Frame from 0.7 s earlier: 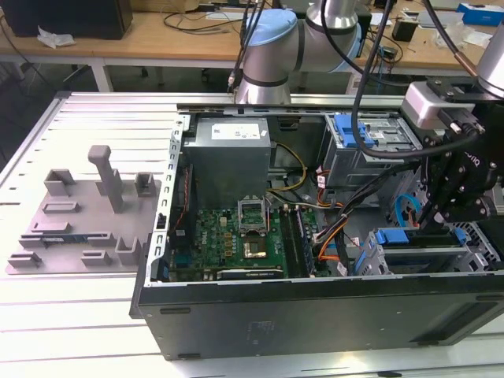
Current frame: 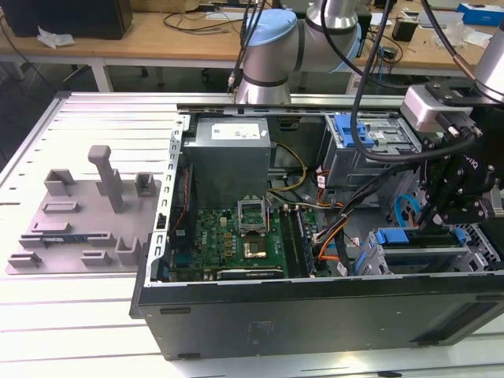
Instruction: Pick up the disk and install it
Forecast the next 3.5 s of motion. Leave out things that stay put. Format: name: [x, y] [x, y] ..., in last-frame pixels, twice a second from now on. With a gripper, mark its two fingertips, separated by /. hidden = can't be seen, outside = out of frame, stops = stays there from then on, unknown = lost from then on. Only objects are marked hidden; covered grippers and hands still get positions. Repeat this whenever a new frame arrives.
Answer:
gripper: [430, 217]/[432, 220] [429, 218]/[431, 221] [428, 219]/[430, 223] [428, 216]/[432, 222] [434, 207]/[439, 215] [440, 202]/[441, 204] [443, 194]/[443, 195] [443, 194]/[443, 195]

